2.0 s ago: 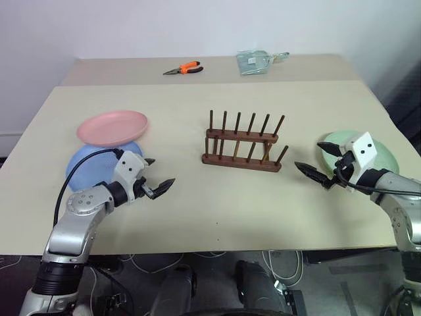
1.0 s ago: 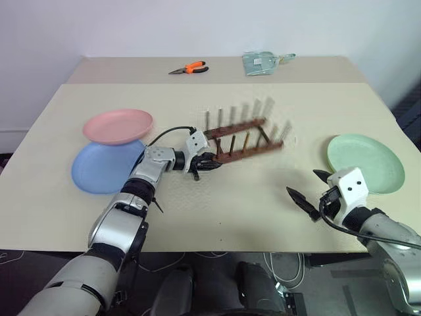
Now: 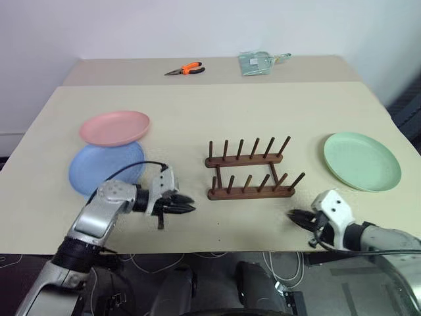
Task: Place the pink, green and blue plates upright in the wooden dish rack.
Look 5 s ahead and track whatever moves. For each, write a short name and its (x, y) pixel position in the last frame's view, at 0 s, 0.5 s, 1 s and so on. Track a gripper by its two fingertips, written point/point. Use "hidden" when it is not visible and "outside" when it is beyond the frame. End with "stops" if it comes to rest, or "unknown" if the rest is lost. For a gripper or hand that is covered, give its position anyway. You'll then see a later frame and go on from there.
wooden dish rack: (253, 172) (254, 161) (254, 147) (254, 141) stops
pink plate: (116, 127) (116, 127) (116, 127) (116, 127) (125, 103) (246, 74) (247, 74) (299, 83) (301, 86) (301, 95) (302, 118)
left gripper: (195, 201)/(196, 209) (170, 159)/(173, 162) (127, 98)/(133, 97) (80, 113)/(89, 118) (107, 126)/(109, 128) (201, 80)/(205, 78) (196, 49)/(202, 46) (199, 157)/(208, 171) (220, 179)/(228, 196) (225, 184)/(233, 201) (224, 184)/(232, 201)
right gripper: (287, 215)/(291, 211) (268, 201)/(276, 192) (252, 189)/(268, 171) (244, 181)/(263, 159) (248, 173)/(267, 151) (226, 132)/(235, 97) (241, 121)/(240, 114) (291, 94)/(307, 92) (297, 94)/(312, 92) (303, 97)/(317, 95) (341, 103)/(369, 96)

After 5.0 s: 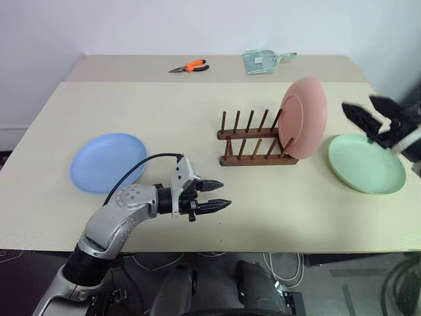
green plate: (362, 162) (362, 162) (384, 112) (334, 49) (271, 91) (271, 110) (280, 119) stops
blue plate: (107, 165) (107, 165) (107, 165) (107, 165) (107, 165) (107, 165) (107, 165) (107, 165) (130, 138) (169, 98) (193, 84)
left gripper: (224, 184)/(232, 201) (227, 183)/(234, 201) (222, 182)/(229, 199) (212, 178)/(220, 193) (210, 176)/(219, 192) (190, 153)/(206, 170) (130, 126)/(153, 135) (54, 144)/(65, 150) (100, 142)/(103, 141) (129, 83)/(133, 82) (145, 91)/(152, 93)
right gripper: (341, 103)/(369, 96) (337, 169)/(343, 161) (372, 118)/(378, 113) (345, 23)/(358, 22) (274, 68)/(287, 68) (268, 73)/(285, 68) (251, 83)/(276, 65) (195, 141)/(210, 101) (184, 152)/(194, 112) (187, 146)/(189, 120) (198, 118)/(200, 113)

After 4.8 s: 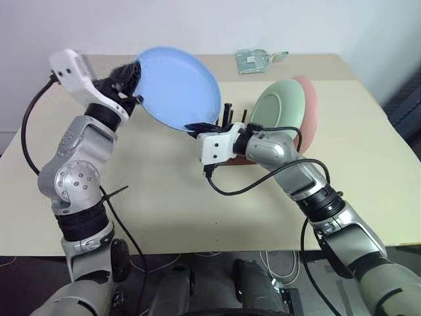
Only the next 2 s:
blue plate: (177, 89) (218, 76) (233, 89) (234, 112) (235, 119)
left gripper: (134, 63)/(139, 62) (161, 133)/(171, 141) (177, 164)/(189, 176) (183, 168)/(195, 180) (201, 172)/(211, 187)
right gripper: (187, 132)/(184, 126) (215, 96)/(225, 93) (226, 95)/(240, 92) (248, 94)/(265, 83) (282, 131)/(292, 122)

